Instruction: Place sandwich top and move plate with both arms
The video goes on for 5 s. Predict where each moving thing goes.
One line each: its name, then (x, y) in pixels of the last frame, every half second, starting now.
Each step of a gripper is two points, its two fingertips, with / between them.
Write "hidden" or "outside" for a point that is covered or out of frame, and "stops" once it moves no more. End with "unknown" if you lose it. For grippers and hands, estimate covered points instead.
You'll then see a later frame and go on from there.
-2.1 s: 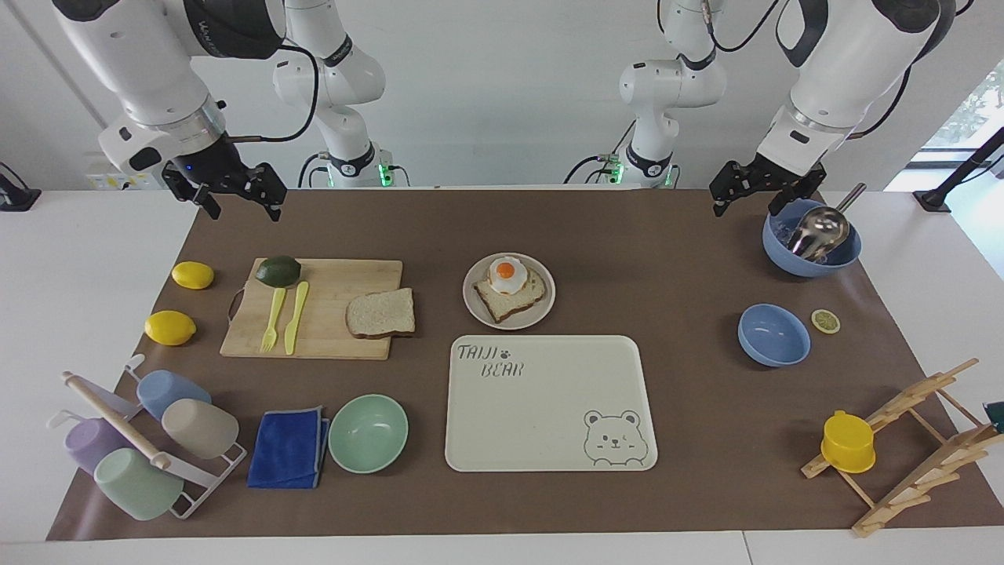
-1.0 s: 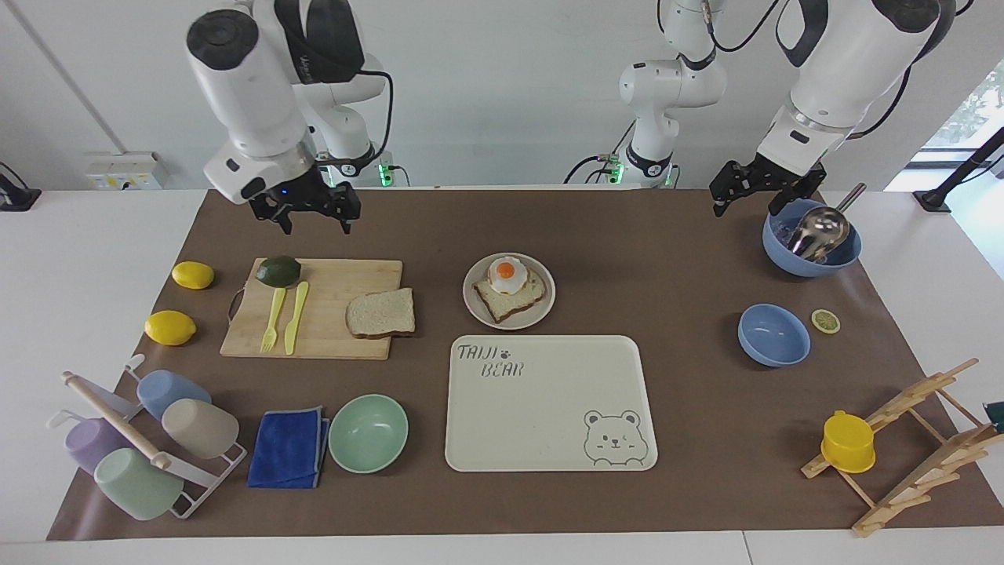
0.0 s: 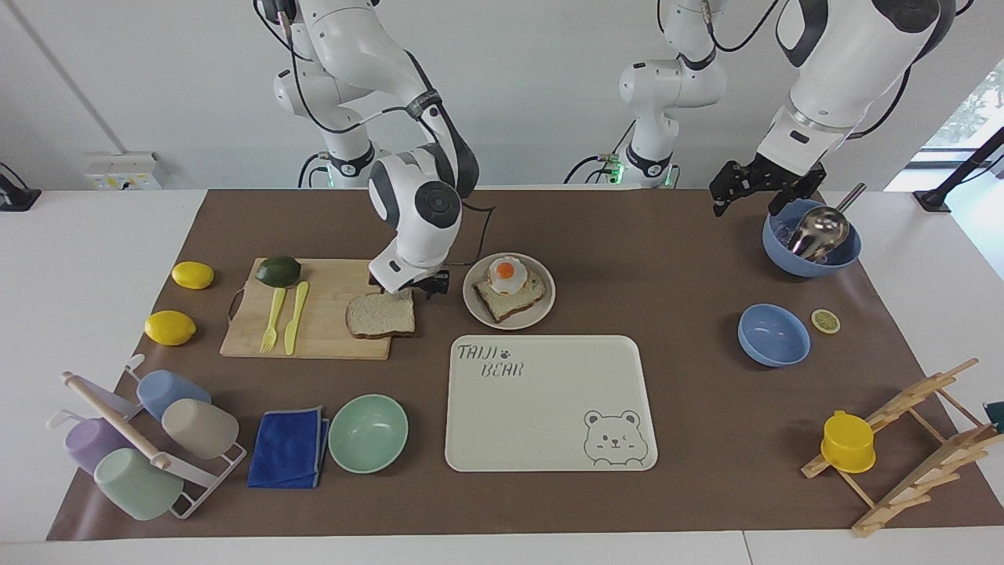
plain bread slice: (380, 314) (380, 314) (380, 314) (380, 314) (379, 314) (399, 309) (451, 296) (478, 286) (492, 277) (497, 281) (500, 281)
robot's right gripper: (383, 292)/(425, 298) (379, 299)/(421, 304) (380, 303)/(421, 307) (376, 304)/(414, 308) (387, 305)/(405, 307) (408, 296)/(414, 296) (450, 281)/(455, 281) (482, 266)/(486, 266) (490, 260)/(497, 261) (497, 265)/(517, 264) (503, 255)/(534, 253)

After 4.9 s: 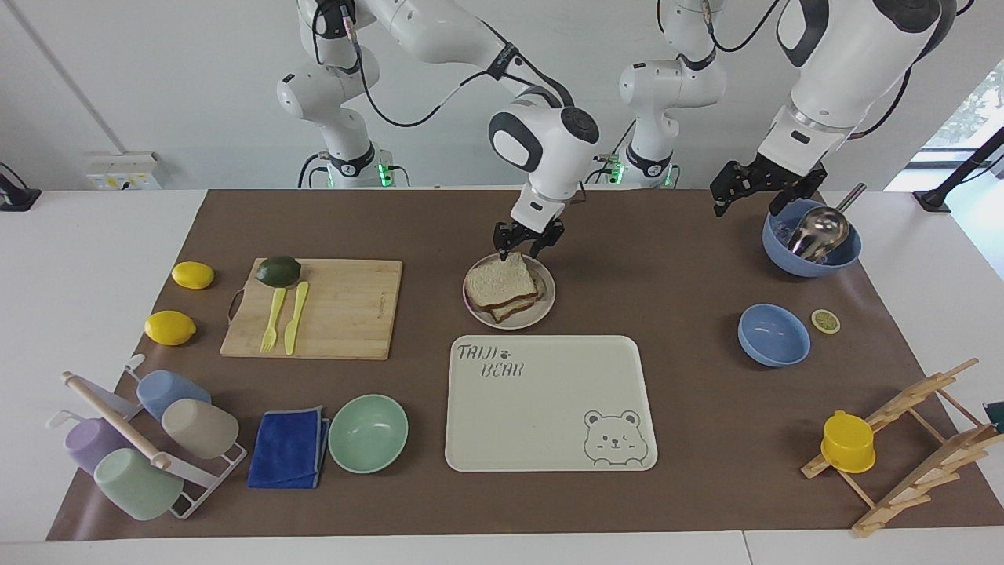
robot's left gripper: (721, 213)/(774, 212) (721, 213)/(774, 212) (685, 221)/(735, 218) (626, 243)/(674, 240) (578, 266)/(622, 262) (557, 287)/(593, 284) (547, 287)/(574, 285) (545, 285)/(565, 284) (546, 288)/(553, 288) stops
robot's right gripper: (503, 260)/(531, 258) (407, 254)/(456, 256) (291, 224)/(346, 230) (249, 205)/(307, 211) (227, 201)/(285, 204) (224, 196)/(282, 200) (211, 201)/(267, 204) stops

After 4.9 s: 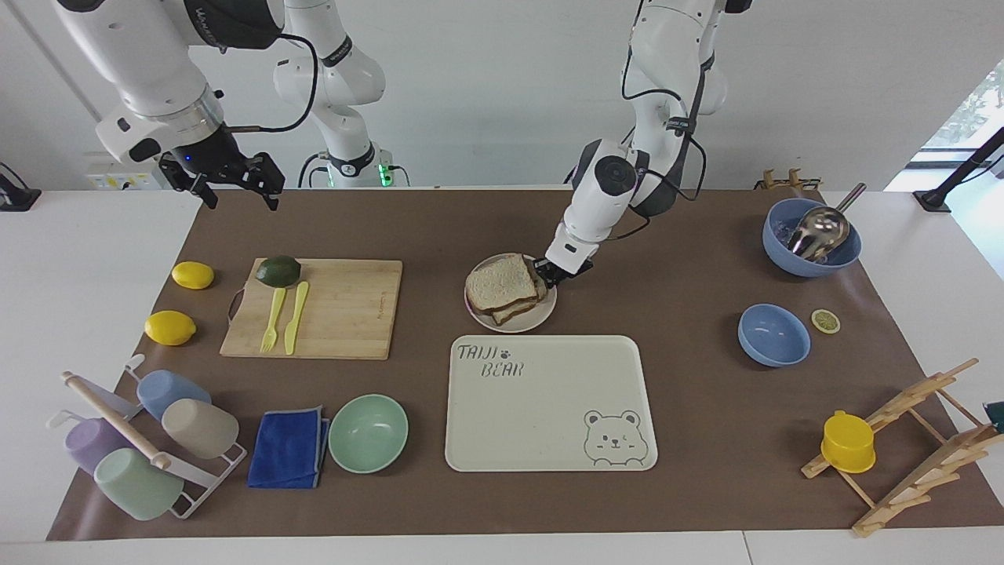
plain bread slice: (502, 282) (505, 287) (511, 288) (523, 301) (537, 349) (546, 382) stops
round white plate: (511, 292) (516, 295) (522, 296) (534, 307) (547, 356) (555, 390) stops
bread slice with fried egg: (511, 292) (516, 297) (522, 298) (534, 310) (546, 358) (554, 392) stops
robot's left gripper: (550, 288)/(552, 287) (557, 289)/(559, 289) (564, 287)/(566, 286) (579, 298)/(581, 298) (590, 355)/(592, 355) (599, 376)/(601, 376) (598, 378)/(601, 378) (595, 379)/(626, 376) (661, 324)/(708, 320) (722, 238)/(775, 237) (723, 196)/(776, 195)

